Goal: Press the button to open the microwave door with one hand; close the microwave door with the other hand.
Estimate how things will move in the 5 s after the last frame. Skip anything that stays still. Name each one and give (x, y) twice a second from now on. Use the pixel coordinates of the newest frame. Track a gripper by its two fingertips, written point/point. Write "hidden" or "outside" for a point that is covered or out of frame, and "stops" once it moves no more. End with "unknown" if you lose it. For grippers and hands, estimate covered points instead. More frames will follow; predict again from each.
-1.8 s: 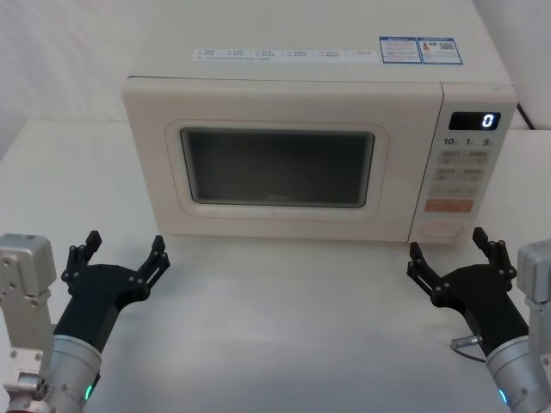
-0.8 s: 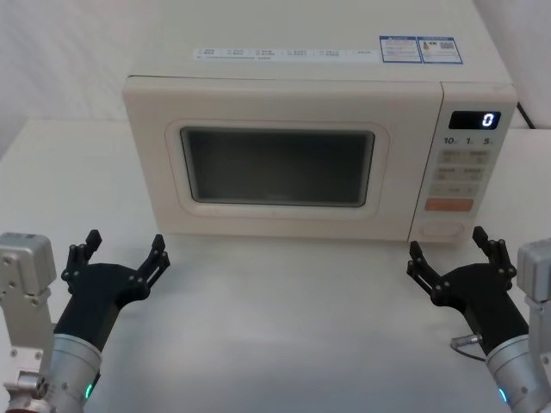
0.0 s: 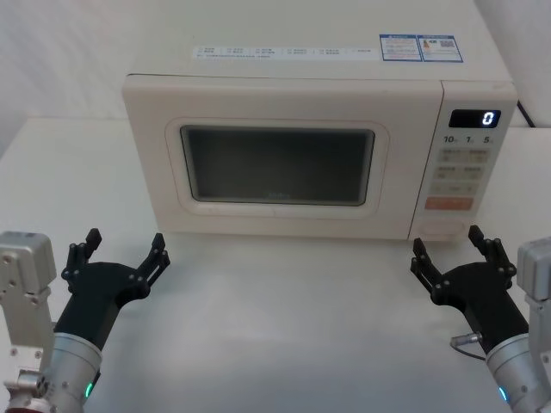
right gripper: (418, 240)/(474, 228) (431, 240)/(460, 233) (445, 241)/(451, 240) (445, 241)/(451, 240) (447, 238)/(453, 237) (448, 234)/(454, 233) (450, 231)/(456, 231) (447, 233)/(453, 232) stops

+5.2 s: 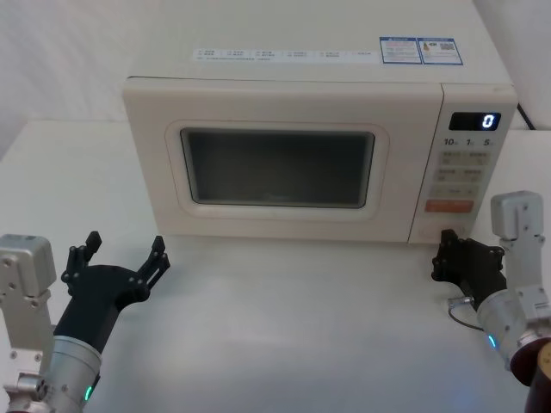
white microwave door: (283, 159) (283, 159) (283, 158) (282, 158) (282, 158) (252, 200) (211, 242) (170, 245) stops
right gripper: (445, 231)/(450, 231) (440, 227)/(445, 226) (438, 225)/(444, 224) (438, 223)/(443, 222) (437, 222)/(442, 221) (440, 222)/(445, 221) (446, 223)/(451, 222) (459, 229)/(465, 228) (474, 233)/(486, 229) (456, 240)/(491, 223) (447, 246)/(495, 220)

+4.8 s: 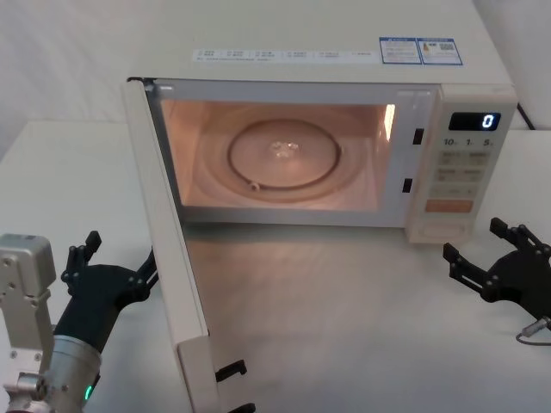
left gripper: (96, 233)/(158, 237) (96, 233)/(158, 237) (96, 232)/(158, 237) (96, 231)/(158, 235) (96, 232)/(158, 236) (96, 234)/(158, 238) (96, 234)/(158, 238) (96, 234)/(158, 238) (105, 234)/(149, 237) (117, 235)/(136, 237) (122, 237)/(129, 238)

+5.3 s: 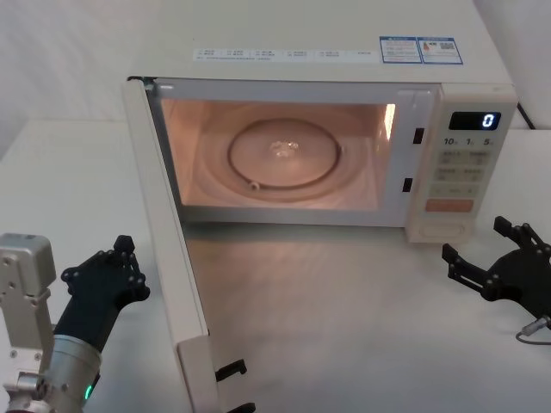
white microwave door: (171, 245) (171, 245) (171, 245) (171, 245) (171, 245) (171, 245) (225, 227) (272, 205) (281, 188) (282, 184) (283, 178)
left gripper: (122, 237)/(128, 238) (122, 237)/(128, 237) (123, 237)/(129, 237) (124, 237)/(130, 237) (116, 225)/(122, 227) (105, 211)/(112, 213) (189, 195)/(196, 197) (259, 178)/(266, 180) (270, 158)/(276, 160) (274, 140)/(280, 142) (278, 129)/(284, 131)

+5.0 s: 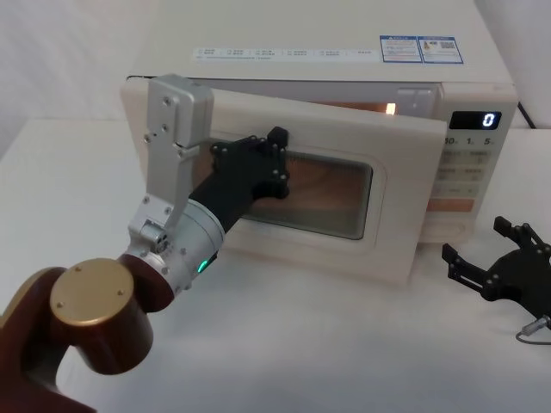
white microwave door: (283, 178) (283, 170) (284, 163) stops
left gripper: (278, 129)/(284, 131) (282, 115)/(288, 117) (283, 108)/(288, 110) (284, 109)/(289, 111) (283, 111)/(289, 113) (277, 135)/(283, 137) (226, 179)/(245, 182) (185, 197)/(225, 203) (151, 214)/(208, 222) (146, 221)/(203, 228) (146, 219)/(203, 227)

